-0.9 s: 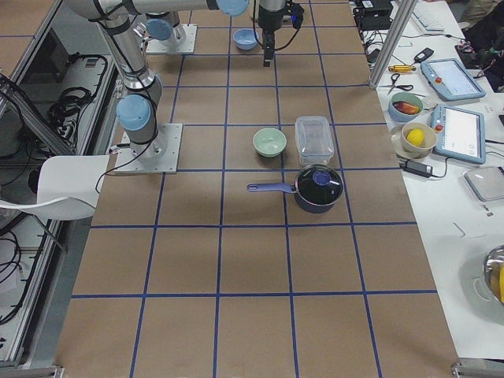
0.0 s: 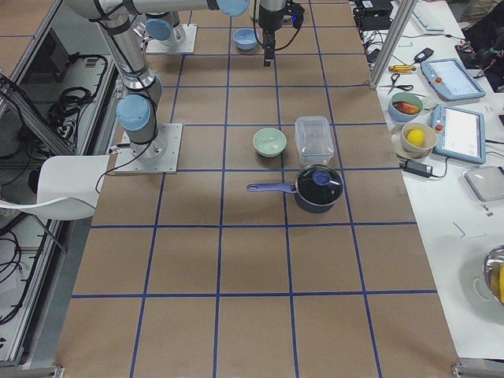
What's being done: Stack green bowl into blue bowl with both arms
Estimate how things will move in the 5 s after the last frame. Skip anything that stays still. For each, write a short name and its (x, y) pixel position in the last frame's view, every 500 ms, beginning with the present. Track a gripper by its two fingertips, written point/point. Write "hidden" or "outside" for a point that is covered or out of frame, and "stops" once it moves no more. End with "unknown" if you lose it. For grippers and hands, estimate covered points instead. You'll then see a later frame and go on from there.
green bowl: (269, 143) (269, 143) (269, 143) (269, 143) (269, 143) (269, 143) (269, 143) (269, 143) (270, 139) (273, 128) (276, 117)
robot's left gripper: outside outside outside outside outside/(264, 2) (251, 24)/(250, 34) (245, 34)/(244, 44) (245, 41)/(244, 51) (246, 47)/(246, 49) (260, 45)/(260, 45) (270, 61)/(270, 62)
robot's right gripper: (266, 50)/(267, 66) (266, 50)/(267, 66) (266, 51)/(267, 67) (266, 52)/(267, 67) (272, 68)/(273, 85) (284, 117)/(281, 137) (280, 143)/(277, 162) (278, 150)/(275, 167) (277, 156)/(277, 159) (279, 147)/(279, 148) (278, 133)/(278, 134)

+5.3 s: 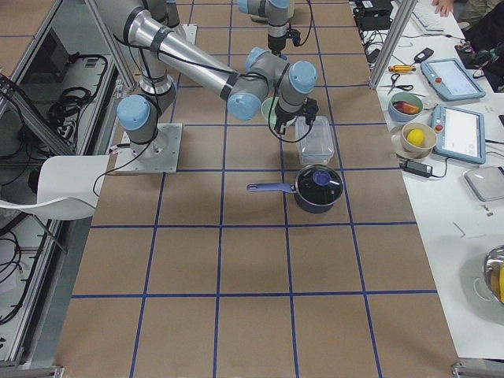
green bowl: (277, 111) (279, 108) (280, 105) (285, 89) (288, 75) (287, 71) (285, 68) (284, 73) stops
robot's left gripper: (276, 70)/(276, 71) (283, 78)/(284, 79) (284, 56)/(287, 66) (282, 5)/(282, 16) outside stops
robot's right gripper: (277, 128)/(277, 129) (277, 125)/(277, 127) (277, 126)/(277, 127) (284, 108)/(284, 109) (284, 79)/(284, 80) (283, 74)/(283, 75) (283, 78)/(283, 79) (281, 79)/(281, 80) (287, 71)/(286, 83) (286, 65)/(286, 81) (271, 58)/(271, 74)

